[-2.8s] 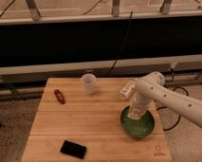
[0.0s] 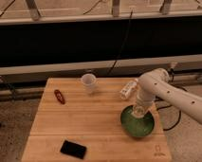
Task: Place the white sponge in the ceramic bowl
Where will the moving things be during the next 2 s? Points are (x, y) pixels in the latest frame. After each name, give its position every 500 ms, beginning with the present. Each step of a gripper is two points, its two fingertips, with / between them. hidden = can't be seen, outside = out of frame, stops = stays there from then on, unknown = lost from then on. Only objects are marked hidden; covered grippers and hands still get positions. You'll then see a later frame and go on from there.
white sponge: (138, 112) (139, 112) (139, 112) (139, 112) (135, 115)
robot's right gripper: (138, 114)/(136, 113) (139, 113)/(136, 113) (141, 114)/(134, 112) (148, 116)/(129, 109) (150, 117)/(128, 108)

